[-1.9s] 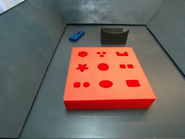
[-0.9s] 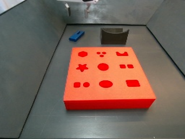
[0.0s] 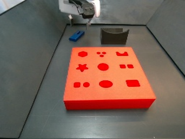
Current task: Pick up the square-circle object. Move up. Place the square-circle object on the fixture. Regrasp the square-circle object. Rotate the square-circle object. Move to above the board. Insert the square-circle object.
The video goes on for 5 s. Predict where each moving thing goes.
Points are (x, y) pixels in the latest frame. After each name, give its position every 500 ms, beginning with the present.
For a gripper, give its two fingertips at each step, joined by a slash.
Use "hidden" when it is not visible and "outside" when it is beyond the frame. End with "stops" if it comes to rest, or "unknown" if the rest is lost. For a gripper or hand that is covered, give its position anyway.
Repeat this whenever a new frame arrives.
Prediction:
blue square-circle peg: (77, 36) (77, 36) (77, 36) (77, 36) (77, 36) (77, 34) (76, 27) (76, 19) (75, 9) (77, 4) (85, 6)
gripper: (88, 30)/(74, 27) (88, 34)/(74, 31) (87, 36)/(74, 33) (84, 35)/(78, 34) (85, 34)/(79, 32) (84, 33)/(78, 32) (84, 25)/(78, 24) (85, 18)/(78, 17) (84, 8)/(77, 8) (84, 0)/outside (92, 6)/(83, 5)

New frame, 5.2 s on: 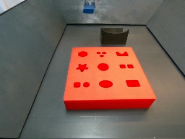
blue square-circle peg: (89, 8) (97, 10) (105, 2) (110, 0) (115, 0) (115, 10) (114, 22) (115, 31) (115, 33) stops
gripper: (95, 7)/(87, 7) (103, 9)/(94, 9) (109, 3)/(100, 3) (113, 2)/(105, 2) (118, 2)/(110, 2) (118, 14)/(110, 14) (117, 27)/(110, 27) (117, 36)/(110, 36) (123, 30)/(107, 29) (125, 18)/(108, 18) (130, 8)/(110, 6)

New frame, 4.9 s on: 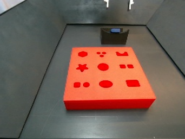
gripper: (129, 10)/(110, 9) (133, 2)/outside (132, 2)/outside (131, 1)/outside outside outside (127, 2)/(107, 1) (124, 17)/(106, 16) (122, 28)/(105, 28) (116, 31)/(108, 31) (108, 19)/(100, 19)

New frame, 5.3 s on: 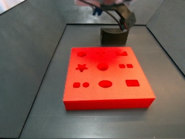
blue square-circle peg: (98, 9) (94, 6) (89, 2) (85, 0) (83, 0) (81, 0) stops
gripper: (102, 10)/(94, 10) outside outside outside outside outside outside outside outside outside outside

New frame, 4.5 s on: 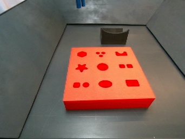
blue square-circle peg: (80, 0) (81, 0) (81, 0) (80, 6) (80, 13) (81, 24) (81, 31) stops
gripper: outside outside outside outside (77, 12)/(85, 12) (78, 24)/(86, 24) (78, 31)/(86, 31) (74, 31)/(91, 31) (74, 31)/(91, 31) (74, 31)/(91, 31) (74, 28)/(91, 28)

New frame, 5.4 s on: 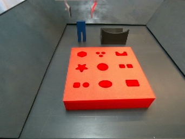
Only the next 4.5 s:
gripper: (73, 18)/(91, 17) (72, 15)/(91, 13) (73, 16)/(89, 12) (75, 17)/(87, 12) (78, 18)/(84, 11) (81, 18)/(81, 11) (84, 18)/(78, 11) (87, 17)/(76, 12) (89, 16)/(73, 13) (91, 15)/(72, 14)

